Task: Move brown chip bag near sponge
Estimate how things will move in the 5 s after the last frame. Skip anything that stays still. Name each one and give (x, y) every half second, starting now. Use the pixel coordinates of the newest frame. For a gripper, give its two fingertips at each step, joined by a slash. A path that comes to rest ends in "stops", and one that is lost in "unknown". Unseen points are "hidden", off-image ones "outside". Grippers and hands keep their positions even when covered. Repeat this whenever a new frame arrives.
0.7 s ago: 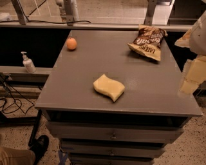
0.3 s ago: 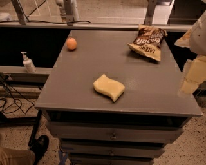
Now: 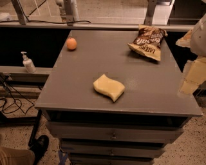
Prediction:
brown chip bag: (148, 42) (148, 42) (148, 42) (148, 42) (148, 42) (148, 42) (149, 40) (149, 39) (149, 39) (149, 41) (144, 45)
robot gripper with yellow fingers: (182, 95)/(177, 43) (178, 93)/(181, 46) (170, 81)/(181, 41) (160, 68)/(177, 35) (155, 62)/(170, 36) (151, 57)/(165, 37) (152, 55)/(161, 41) (152, 53)/(158, 45) (152, 53)/(156, 48) (152, 53)/(154, 49) (146, 55)/(148, 52)

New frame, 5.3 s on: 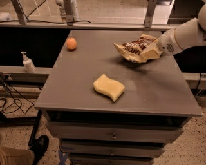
brown chip bag: (139, 49) (131, 56) (127, 63) (125, 65) (123, 67) (122, 68) (122, 68) (125, 65) (127, 63) stops
yellow sponge: (109, 87) (109, 87) (109, 87) (107, 90) (105, 92) (103, 94) stops
robot gripper with yellow fingers: (140, 57)/(142, 53) (131, 66)/(133, 63) (126, 75)/(127, 72) (124, 78)/(126, 75) (122, 81)/(124, 77) (120, 85)/(123, 79) (119, 90)/(122, 78) (126, 96)/(133, 70) (140, 96)/(150, 65) (154, 93)/(168, 62) (173, 84)/(189, 51)

